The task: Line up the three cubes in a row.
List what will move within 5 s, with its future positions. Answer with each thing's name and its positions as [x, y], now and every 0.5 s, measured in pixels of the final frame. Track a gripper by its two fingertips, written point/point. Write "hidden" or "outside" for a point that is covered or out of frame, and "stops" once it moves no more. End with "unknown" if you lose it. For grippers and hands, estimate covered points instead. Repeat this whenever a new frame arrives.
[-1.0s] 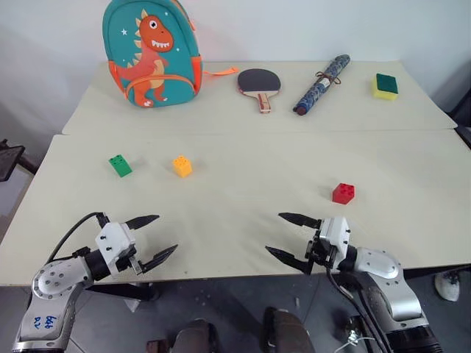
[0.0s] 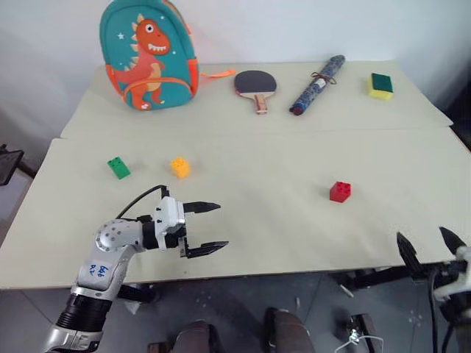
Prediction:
red toy block: [340, 192] [344, 194] [337, 191] [299, 191] [258, 201] [259, 207] [262, 207] [264, 207] [264, 207] [263, 207] [267, 207]
green toy block: [119, 168] [122, 166] [122, 166] [120, 166] [117, 167] [117, 168] [121, 166] [124, 165] hidden [137, 168] [198, 202]
yellow toy block: [180, 168] [183, 167] [183, 166] [181, 167] [179, 167] [179, 167] [183, 167] [186, 166] [185, 166] [183, 167] [189, 165]
left gripper: [222, 207]/[229, 242] [217, 209]/[226, 244] [212, 209]/[223, 243] [203, 212]/[216, 245] [184, 215]/[201, 245] [136, 216]/[162, 233] [68, 217]/[104, 213] [103, 168]/[138, 163] [111, 161]/[142, 157] [131, 164]/[143, 165] [197, 192]/[203, 209]
right gripper: [439, 227]/[398, 232] [384, 201]/[350, 206] [347, 185]/[322, 189] [298, 183]/[286, 192] [246, 188]/[247, 209] [260, 179]/[258, 210] [296, 173]/[283, 204] [285, 179]/[274, 213] [285, 178]/[274, 210] [289, 182]/[278, 215] [306, 195]/[300, 230]

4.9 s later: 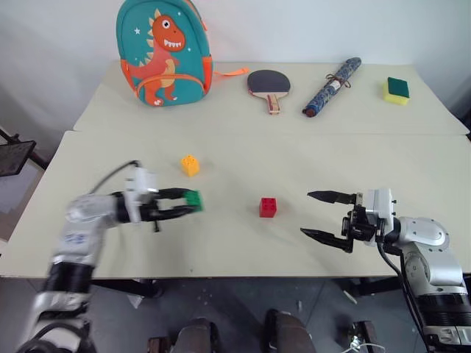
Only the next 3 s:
red toy block: [268, 207] [265, 207] [258, 207] [267, 207] stops
green toy block: [193, 201] [219, 206] [216, 208] [226, 207] stops
yellow toy block: [190, 165] [187, 165] [177, 168] [189, 165] [185, 166] [183, 165] [169, 201]
left gripper: [192, 191]/[199, 208] [219, 196]/[222, 214] [185, 180]/[194, 213] [101, 218]/[130, 226] [157, 167]/[179, 182] [174, 158]/[187, 168] [163, 192]/[170, 206]
right gripper: [307, 194]/[300, 229] [303, 201]/[297, 237] [297, 201]/[289, 236] [290, 188]/[280, 224] [296, 189]/[284, 224] stops

